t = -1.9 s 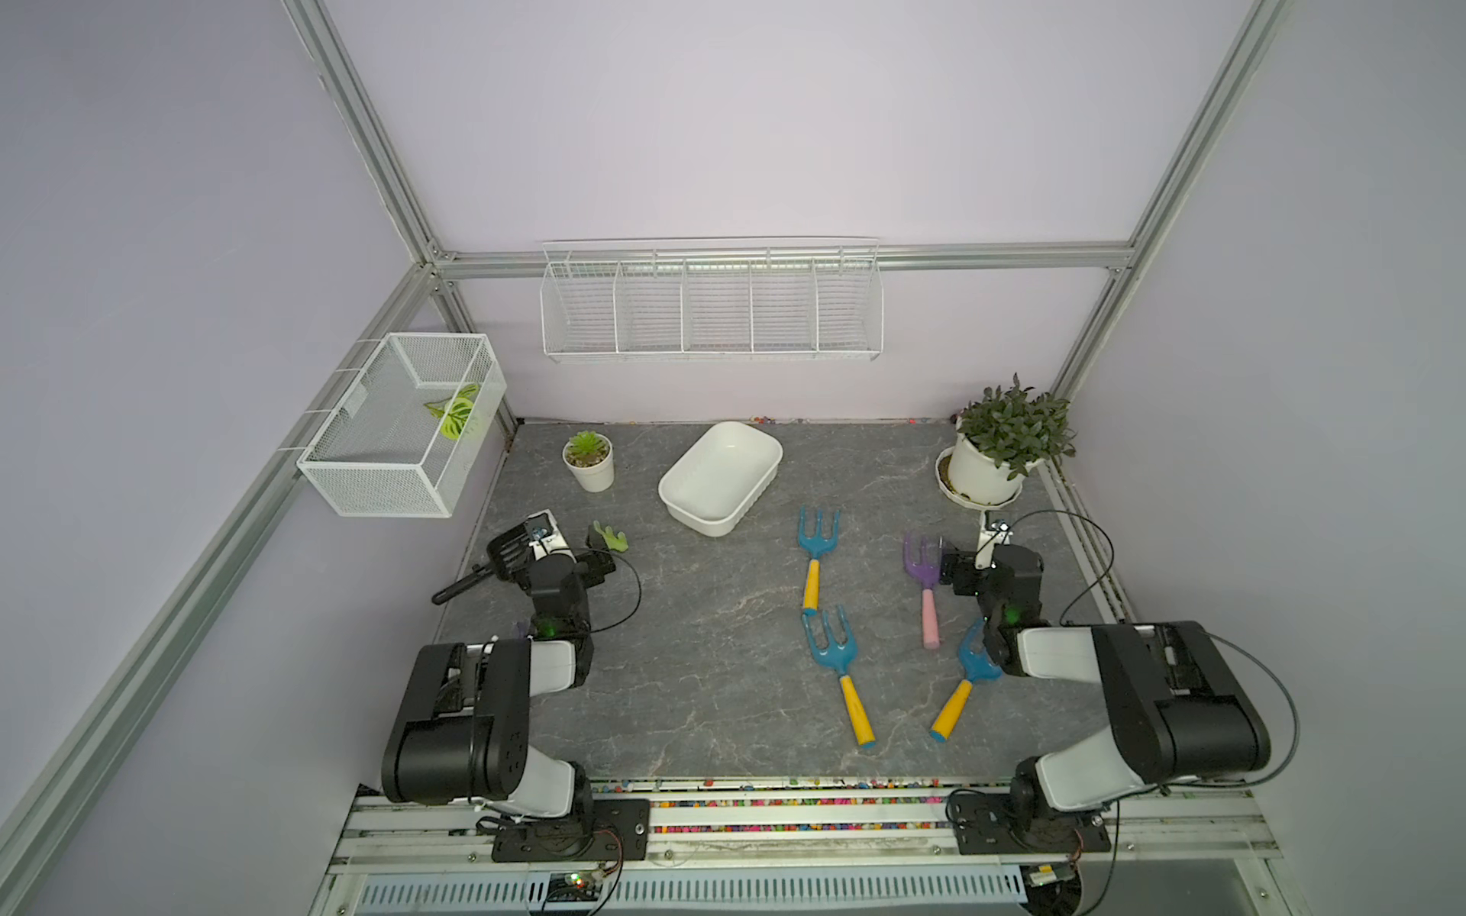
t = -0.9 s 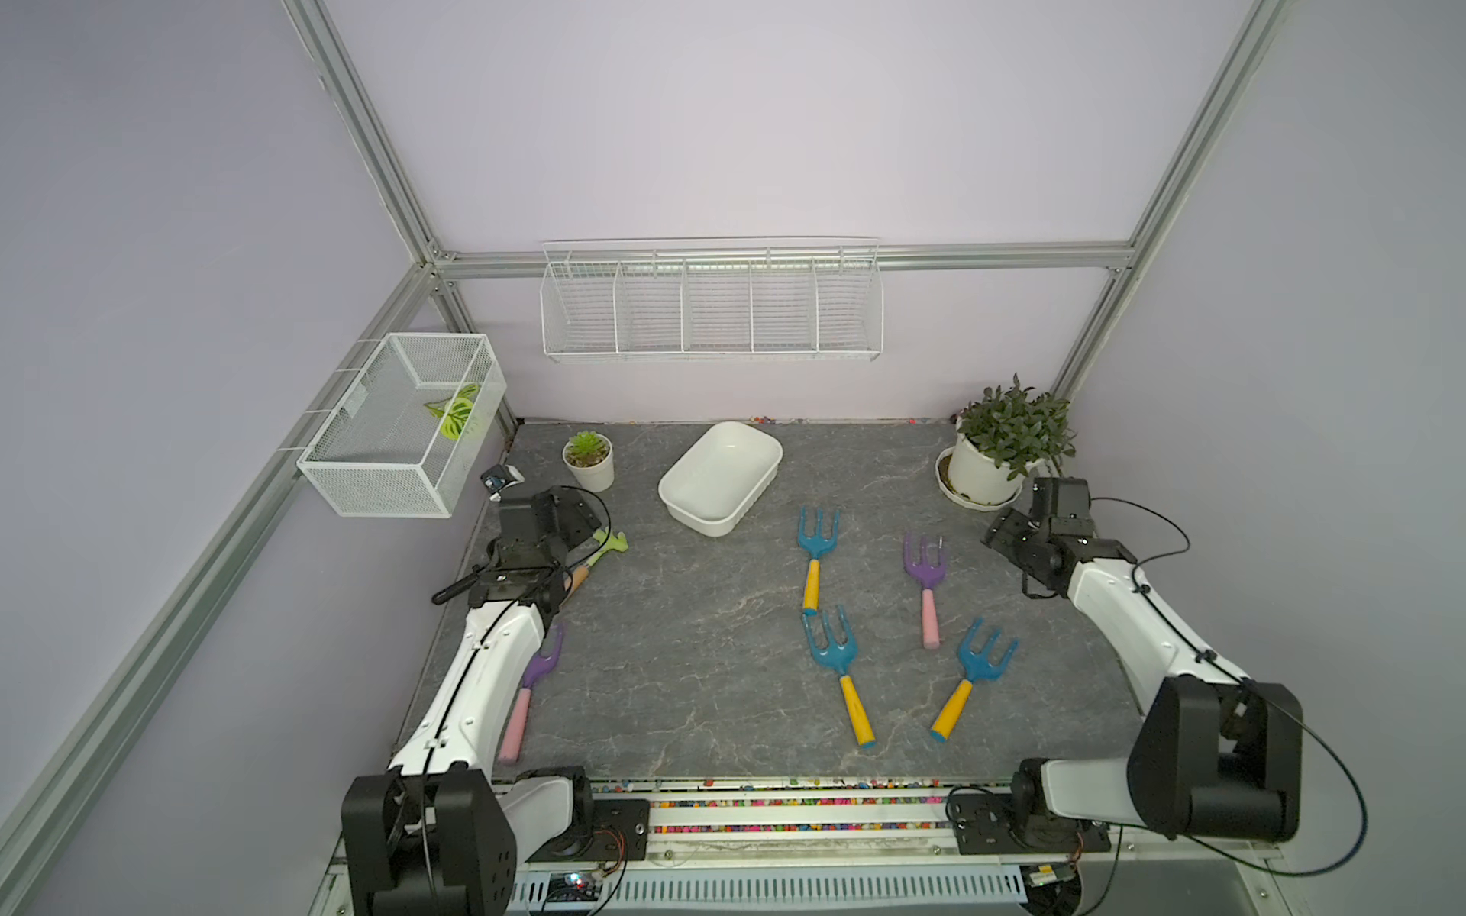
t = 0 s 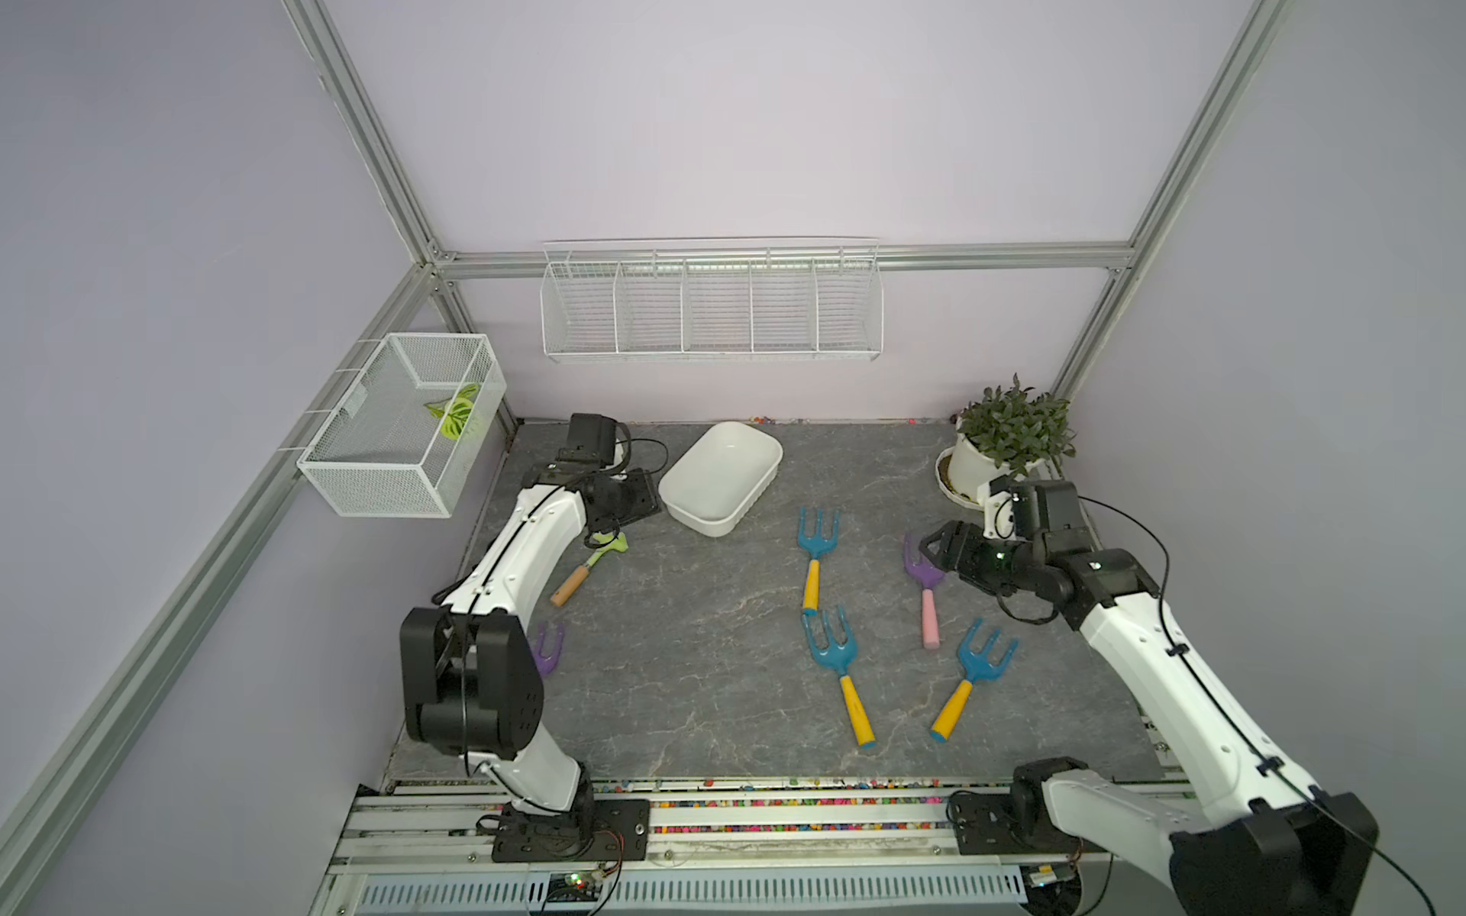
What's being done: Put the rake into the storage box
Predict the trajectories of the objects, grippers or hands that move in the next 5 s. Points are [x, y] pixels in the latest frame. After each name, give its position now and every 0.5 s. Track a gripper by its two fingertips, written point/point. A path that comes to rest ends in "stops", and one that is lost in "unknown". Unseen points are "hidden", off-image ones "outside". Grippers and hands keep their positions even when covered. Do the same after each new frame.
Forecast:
white storage box: [719, 476] [719, 476] [719, 476] [719, 476] [734, 489] [726, 513] [725, 566] stops
robot's left gripper: [631, 513]/[661, 501] [649, 503]/[677, 498] [648, 501]/[675, 498] [658, 501]/[675, 497] [668, 501]/[674, 499] [662, 520]/[667, 518] [657, 606]/[660, 602] [670, 632]/[672, 626] [688, 638]/[689, 632] [682, 664]/[689, 617] [646, 620]/[660, 571]
robot's right gripper: [921, 545]/[950, 561] [905, 539]/[934, 556] [902, 541]/[931, 558] [899, 543]/[928, 560] [902, 549]/[931, 565] [905, 559]/[934, 575] [871, 584]/[902, 595] [862, 596]/[893, 606] [871, 604]/[903, 614] [873, 604]/[907, 616] [882, 591]/[920, 601]

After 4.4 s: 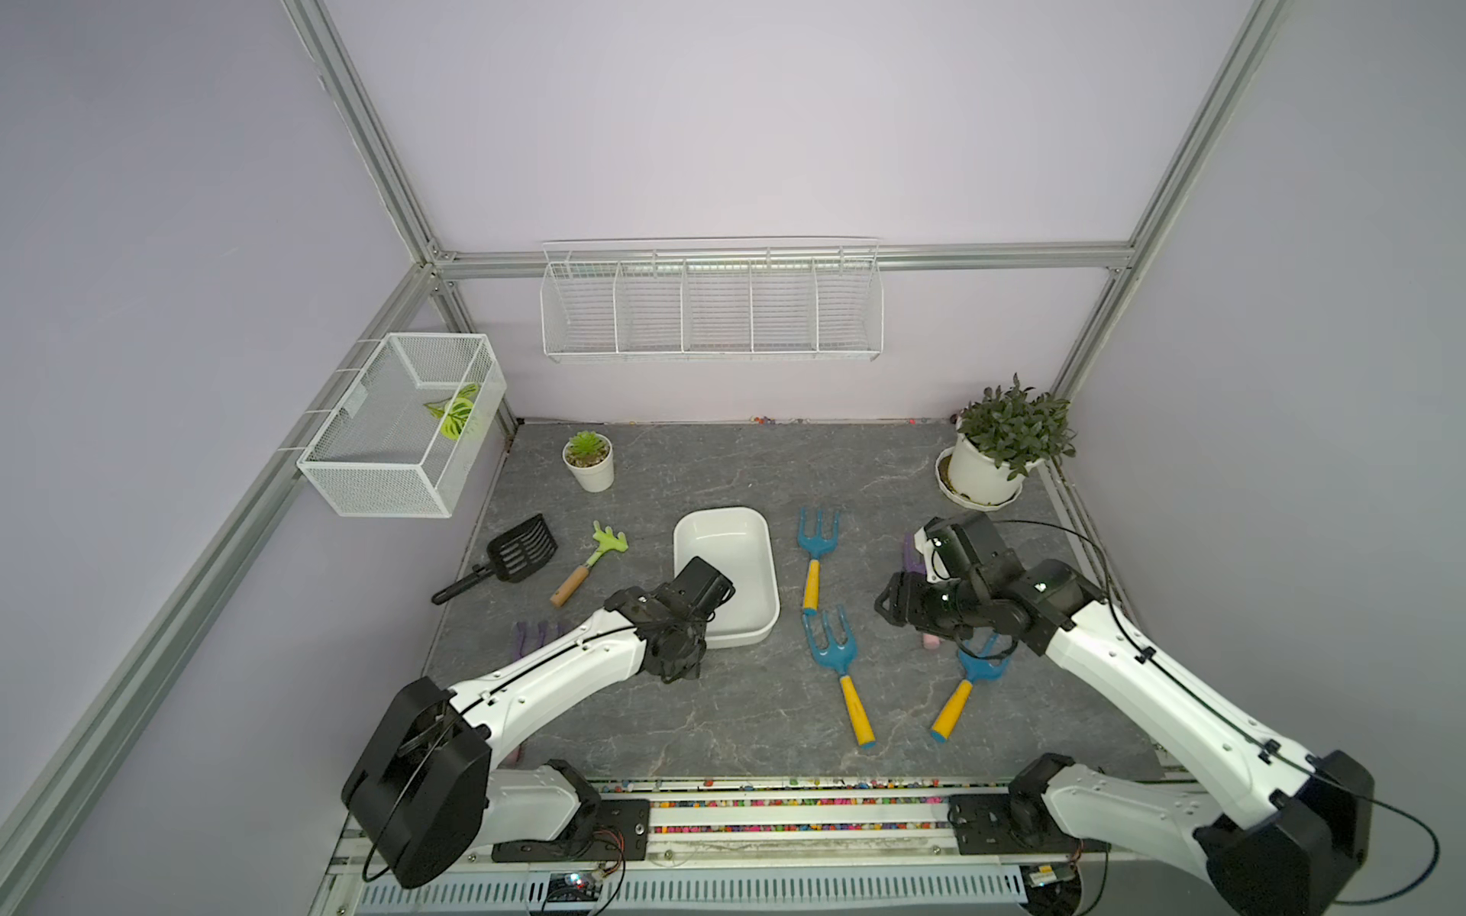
blue rake with yellow handle: [841, 673] [841, 673] [841, 673] [841, 673] [842, 673] [846, 675] [863, 665] [887, 593] [849, 531] [824, 518] [811, 515]
robot's left gripper: [685, 661]/[691, 621] [654, 641]/[664, 591] [669, 516]/[703, 488] [716, 527]/[741, 506] [699, 565]/[723, 541] [693, 568]/[717, 544] [693, 567]/[717, 543] [733, 538]/[754, 518] [777, 554]/[800, 541] [784, 557]/[810, 549] [799, 572]/[819, 566]
robot's right gripper: [874, 605]/[907, 616] [877, 596]/[913, 607] [874, 597]/[911, 602] [845, 678]/[879, 675] [838, 701]/[866, 696] [839, 702]/[857, 698] [862, 700]/[874, 698] [881, 620]/[894, 621] [837, 550]/[848, 555] [810, 535]/[819, 542] [800, 536]/[810, 543]

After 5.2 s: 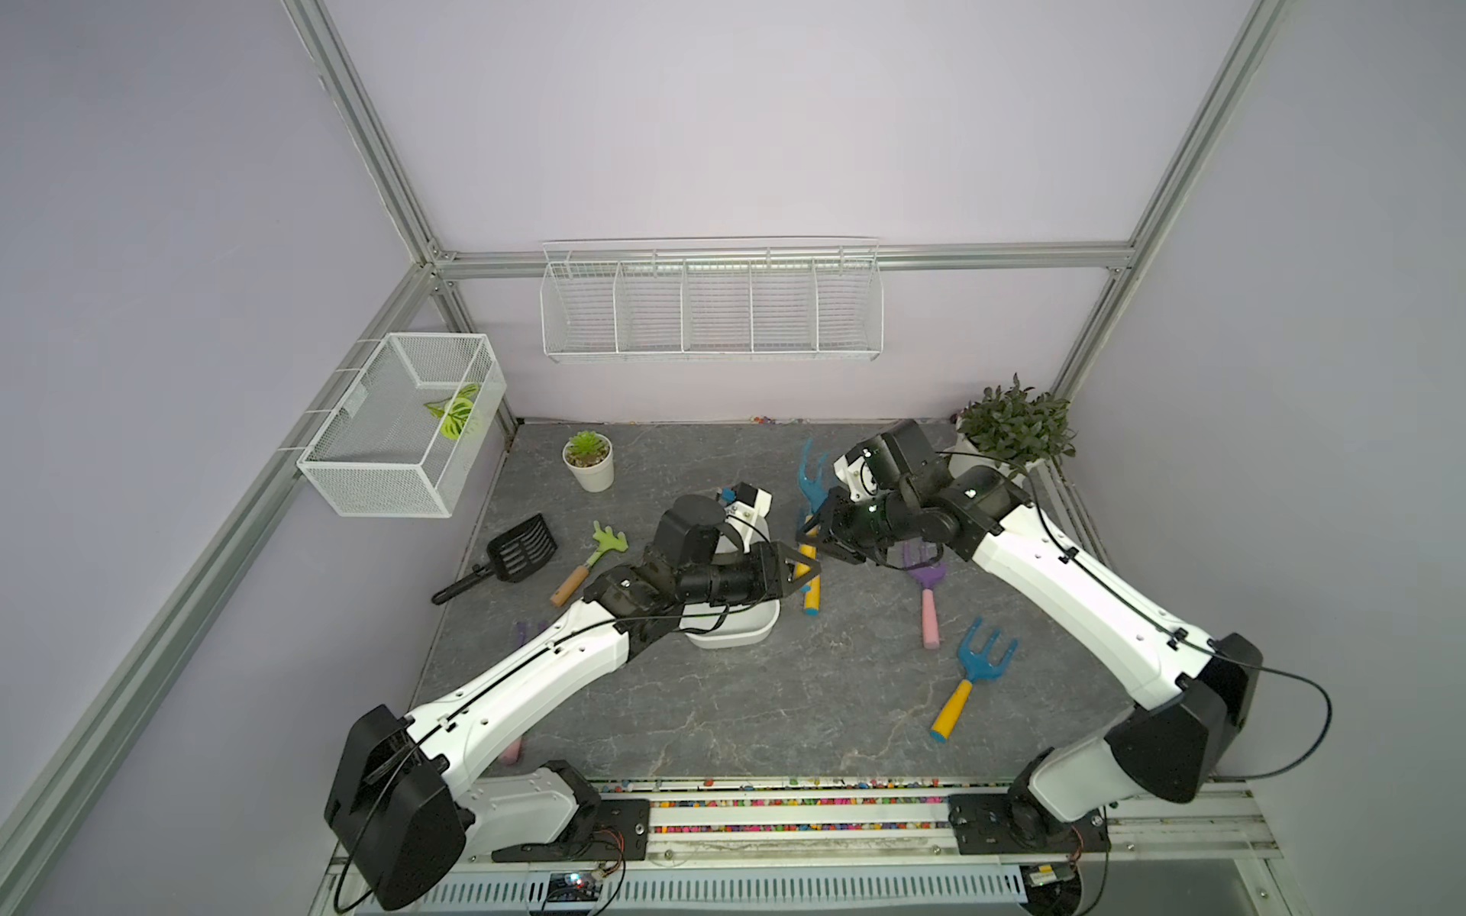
blue rake with yellow handle: [809, 515] [809, 518] [772, 529] [739, 560] [744, 566] [734, 574] stops
robot's left gripper: [803, 574]/[819, 569] [808, 571]/[818, 567] [764, 582]/[774, 575] [743, 610]/[754, 602] [748, 606]/[758, 598] [719, 615]/[761, 582] [701, 582]/[747, 552] [665, 568]/[712, 537] [650, 608]/[689, 570] [660, 605]/[696, 567] [673, 601]/[710, 565]
robot's right gripper: [797, 537]/[807, 543] [795, 534]/[816, 546] [823, 510]/[863, 529] [859, 546]/[898, 566] [873, 556]/[910, 576] [870, 568]/[909, 588] [878, 564]/[917, 580] [895, 569]/[934, 580] [908, 602]/[941, 609] [910, 601]/[935, 606] [917, 600]/[927, 602]

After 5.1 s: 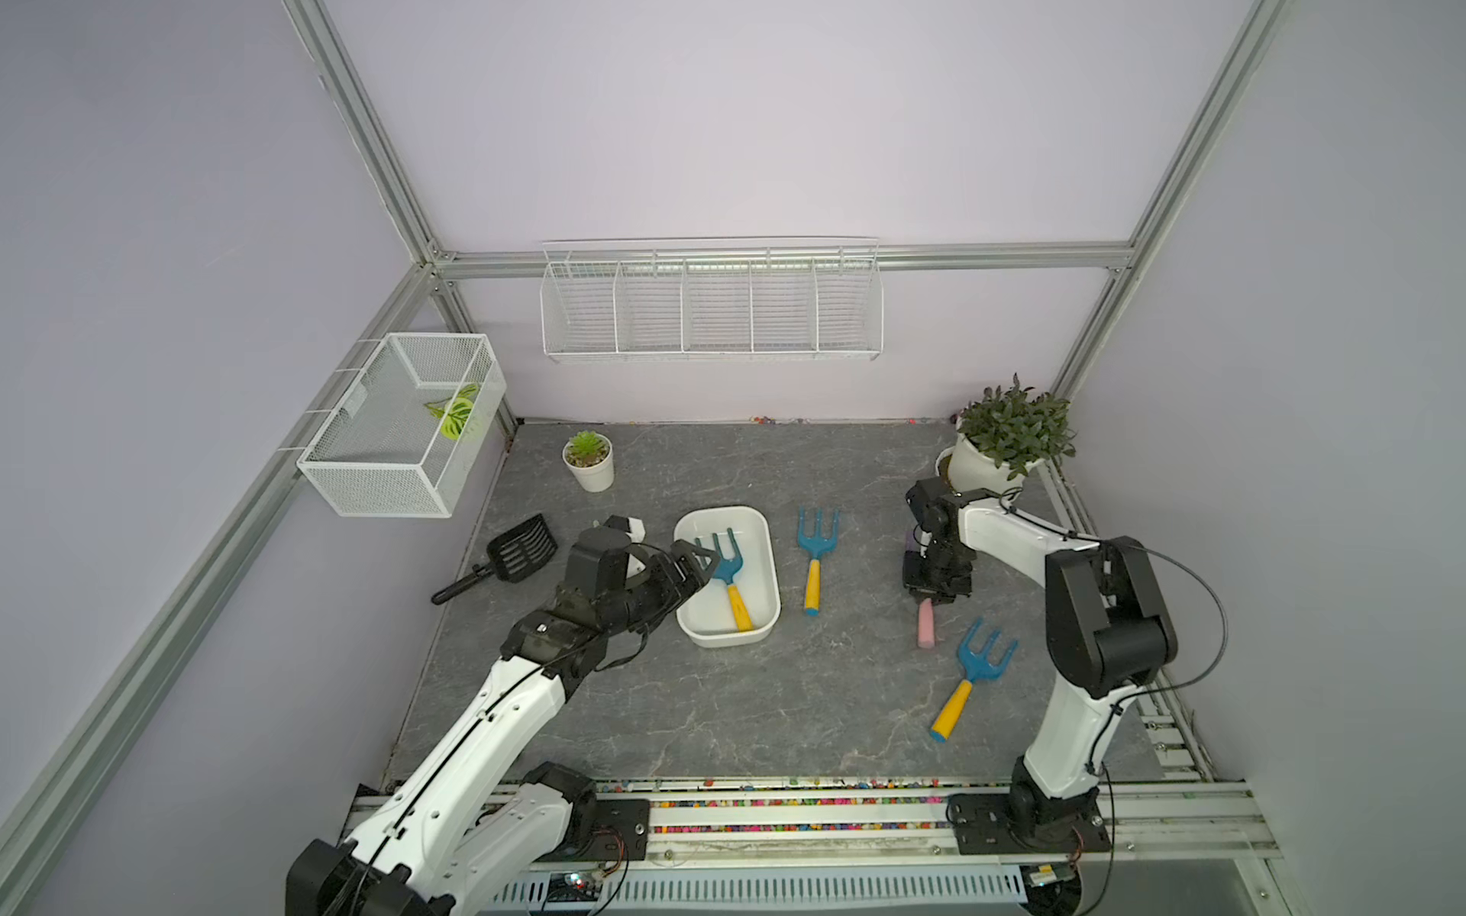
purple rake with pink handle: [923, 589] [923, 561] [875, 529] [857, 526] [847, 524] [838, 530] [797, 546] [735, 555] [719, 564] [713, 568] [710, 579]
robot's left gripper: [680, 592]/[717, 557] [753, 572]/[789, 554] [806, 572]/[843, 563] [829, 573]/[861, 568] [847, 571]/[856, 569] [842, 581]/[852, 579] [791, 589]/[802, 585] [737, 601]/[748, 595] [718, 602]/[730, 595] [719, 595]/[730, 588] [684, 598]/[730, 574]
robot's right gripper: [917, 599]/[927, 601] [914, 573]/[923, 576] [868, 545]/[877, 549] [846, 540]/[854, 545] [838, 537]/[846, 542] [830, 528]/[859, 543] [858, 502]/[892, 515] [861, 528]/[895, 538] [863, 540]/[897, 550] [876, 546]/[910, 557] [881, 552]/[916, 564]

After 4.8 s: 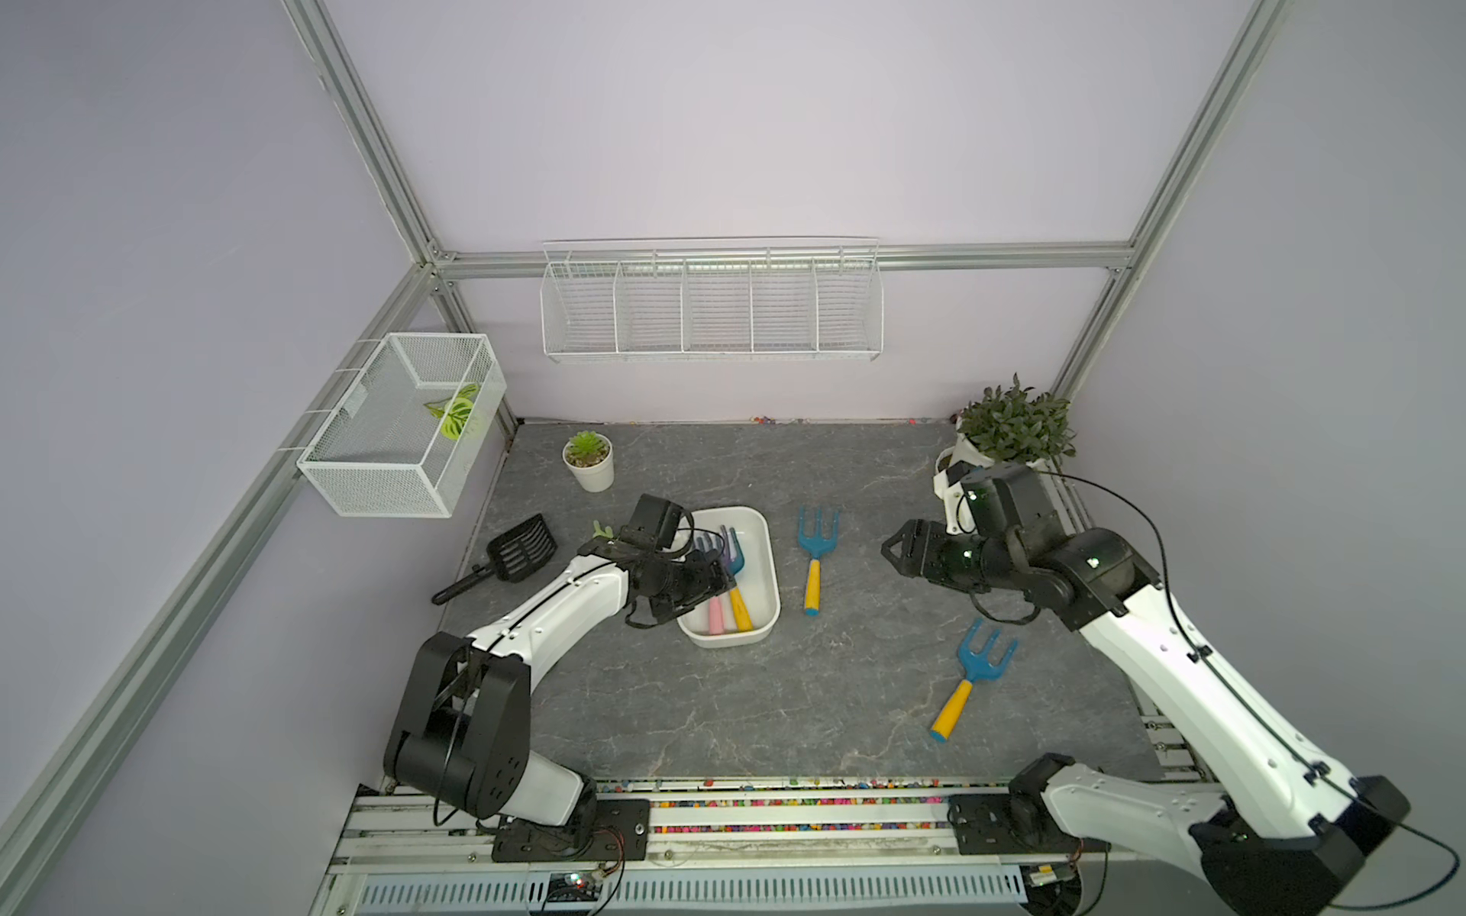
blue rake with yellow handle: [813, 559] [813, 559] [813, 559] [813, 559] [813, 559] [813, 559] [817, 561] [825, 552] [834, 531] [829, 518] [804, 513]
robot's left gripper: [693, 606]/[734, 584] [681, 578]/[727, 555] [657, 560]/[704, 537] [609, 575]/[659, 545] [627, 583]/[676, 556] [660, 589]/[702, 565] [662, 590]/[703, 566] [671, 592]/[711, 569] [708, 587]/[741, 568] [758, 576]/[789, 562] [789, 564]/[813, 556]
robot's right gripper: [883, 548]/[917, 561] [884, 552]/[917, 564] [885, 558]/[920, 571] [840, 561]/[873, 569] [810, 555]/[838, 561] [801, 558]/[824, 562] [808, 566]/[822, 568] [818, 569]/[827, 571] [828, 538]/[839, 541] [822, 526]/[832, 530] [797, 522]/[806, 526]

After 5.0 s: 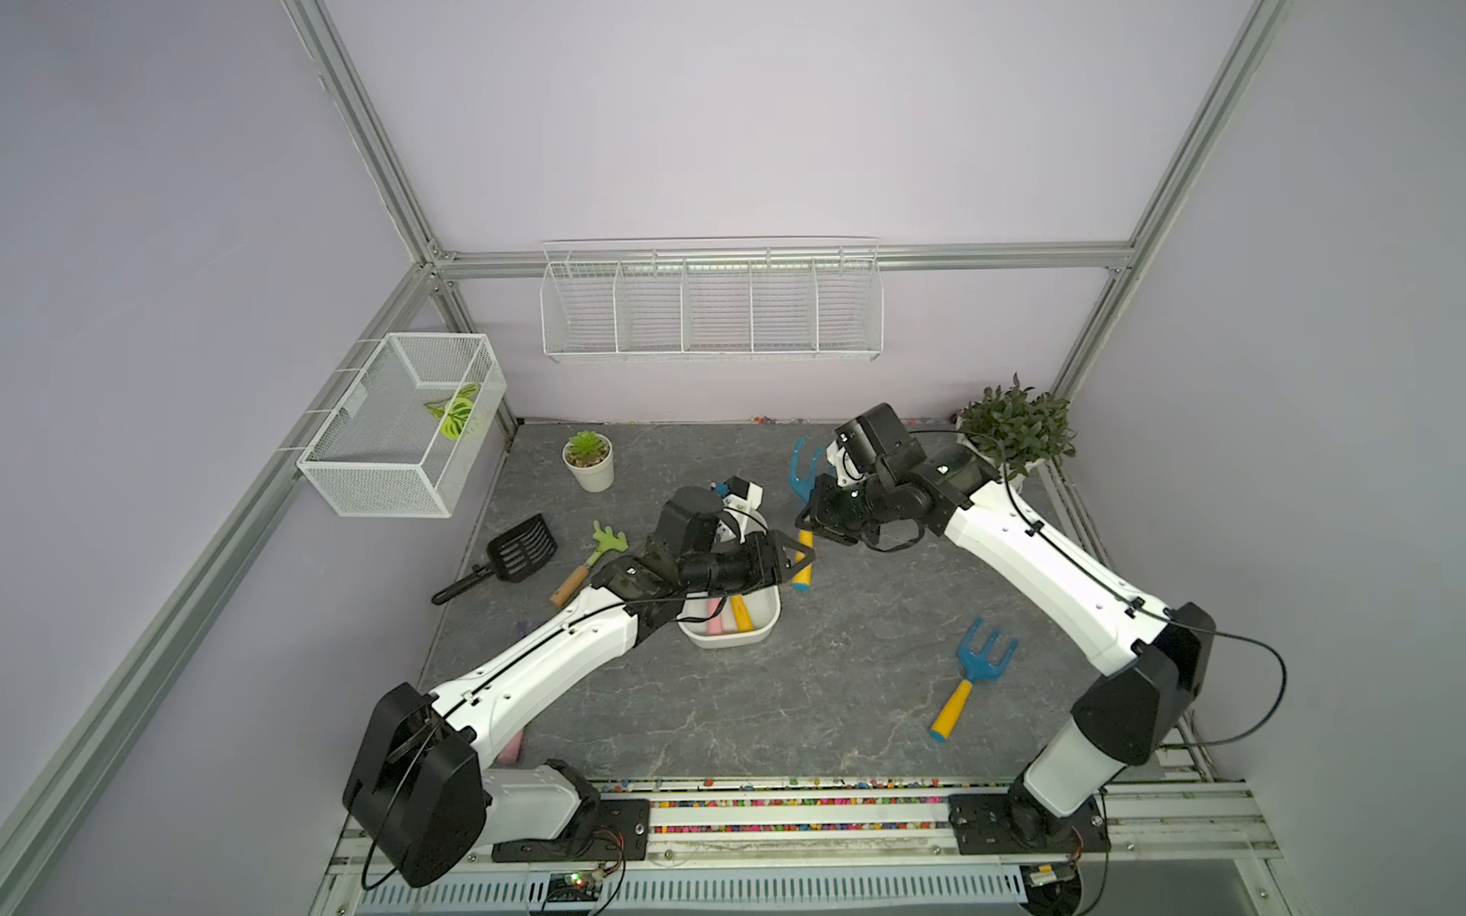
blue rake with yellow handle: [804, 513] [794, 513] [787, 518] [755, 529] [745, 546] [743, 562] stops
robot's left gripper: [789, 564]/[813, 556] [797, 563]/[807, 559] [792, 570]/[803, 565] [754, 575]/[765, 569] [750, 594]/[762, 587] [748, 603]/[760, 595] [741, 600]/[769, 584] [726, 581]/[761, 565] [717, 587]/[750, 571] stops
robot's right gripper: [797, 522]/[806, 526] [785, 520]/[794, 524] [785, 512]/[815, 523] [860, 498]/[891, 509] [889, 519]/[920, 531] [908, 527]/[939, 541] [909, 542]/[939, 556] [911, 562]/[940, 576] [928, 624]/[958, 643] [938, 675]/[966, 693] [940, 682]/[963, 699]

